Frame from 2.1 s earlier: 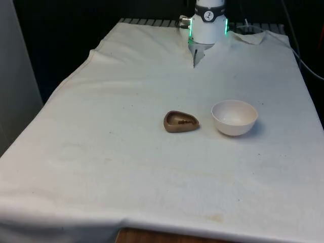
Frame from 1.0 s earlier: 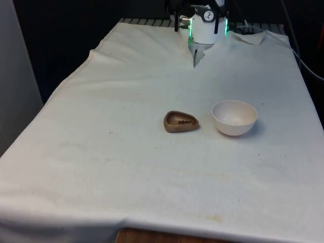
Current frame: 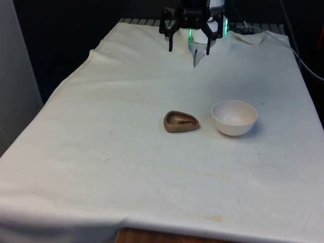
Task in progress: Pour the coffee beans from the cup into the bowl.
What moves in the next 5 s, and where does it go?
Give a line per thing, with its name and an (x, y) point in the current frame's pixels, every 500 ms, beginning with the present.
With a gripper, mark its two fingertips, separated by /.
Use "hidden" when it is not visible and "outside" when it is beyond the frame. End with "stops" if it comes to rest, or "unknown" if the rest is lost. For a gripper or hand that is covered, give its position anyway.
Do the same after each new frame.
black robot gripper: (171, 51)/(208, 54) (167, 59)/(203, 63) (154, 69)/(189, 72) (143, 81)/(178, 84) (142, 91)/(175, 95) (141, 100)/(174, 106) (141, 107)/(173, 114) (142, 112)/(173, 118) (143, 113)/(173, 119) (144, 114)/(174, 119) (145, 115)/(175, 120)

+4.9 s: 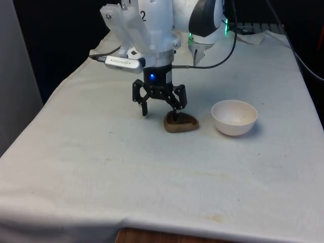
brown wooden cup: (180, 122) (180, 122) (180, 122) (180, 122) (174, 120) (178, 108) (180, 97) (184, 86) (191, 79) (199, 74) (206, 69)
coffee beans: (186, 122) (186, 122) (186, 122) (186, 122) (180, 119) (183, 107) (186, 95) hidden hidden hidden hidden
black robot gripper: (145, 115)/(175, 120) (145, 115)/(175, 120) (144, 113)/(175, 118) (150, 117)/(169, 120) (157, 119)/(163, 120) (160, 108)/(166, 109) (162, 96)/(168, 97) (165, 86)/(172, 85) (172, 79)/(178, 78) (179, 73)/(185, 72) (186, 67)/(193, 66)

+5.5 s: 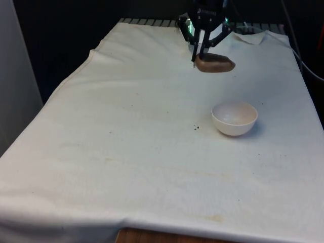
brown wooden cup: (214, 63) (216, 62) (217, 61) (219, 63) (223, 67) (222, 71) (219, 74) (220, 78) (225, 82) (227, 84) (230, 85)
black robot gripper: (193, 61)/(200, 59) (195, 59)/(203, 57) (197, 56)/(205, 55) (200, 56)/(208, 55) (204, 59)/(212, 59) (204, 62)/(212, 62) (202, 63)/(210, 64) (204, 65)/(211, 67) (211, 68)/(216, 71) (214, 69)/(218, 72) (218, 68)/(222, 72)

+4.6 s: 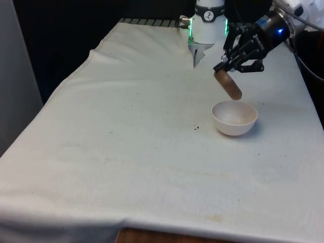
brown wooden cup: (228, 85) (230, 85) (230, 83) (229, 79) (229, 76) (230, 74) (232, 71) (239, 66) (239, 66) (239, 64) (238, 61)
coffee beans: hidden (235, 94) (234, 93) (233, 93) (232, 98) (230, 107) (231, 121) (233, 123) stops
black robot gripper: (215, 69)/(219, 72) (218, 68)/(223, 72) (220, 64)/(224, 69) (220, 60)/(225, 64) (222, 56)/(226, 61) (224, 54)/(228, 60) (227, 52)/(231, 58) (236, 47)/(239, 53) (237, 46)/(240, 52) (237, 43)/(240, 50) (236, 40)/(239, 47)

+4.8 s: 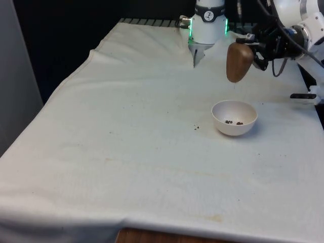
brown wooden cup: (239, 62) (237, 60) (238, 59) (241, 54) (246, 49) (244, 46) (237, 41) (229, 36) (217, 30) (204, 30) (190, 35)
black robot gripper: (236, 41)/(240, 48) (235, 38)/(238, 46) (236, 37)/(239, 44) (239, 32)/(243, 40) (245, 26)/(248, 34) (242, 24)/(246, 31) (233, 18)/(237, 25) (224, 12)/(228, 19) (211, 5)/(216, 12) (197, 5)/(202, 12) (185, 12)/(189, 18)

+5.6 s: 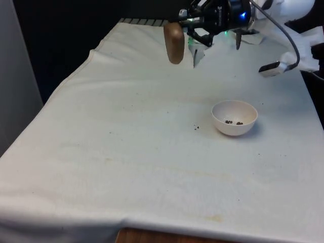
brown wooden cup: (174, 43) (167, 48) (160, 54) (157, 61) (155, 68) (154, 76) (155, 83) (157, 91) (160, 96) (163, 97) (165, 97)
black robot gripper: (169, 20)/(173, 26) (161, 27)/(165, 33) (153, 34)/(156, 39) (149, 42)/(152, 47) (145, 50)/(149, 55) (143, 59)/(147, 64) (143, 68)/(148, 71) (144, 77)/(150, 80) (146, 84)/(152, 85) (148, 85)/(155, 86) (150, 86)/(157, 87)

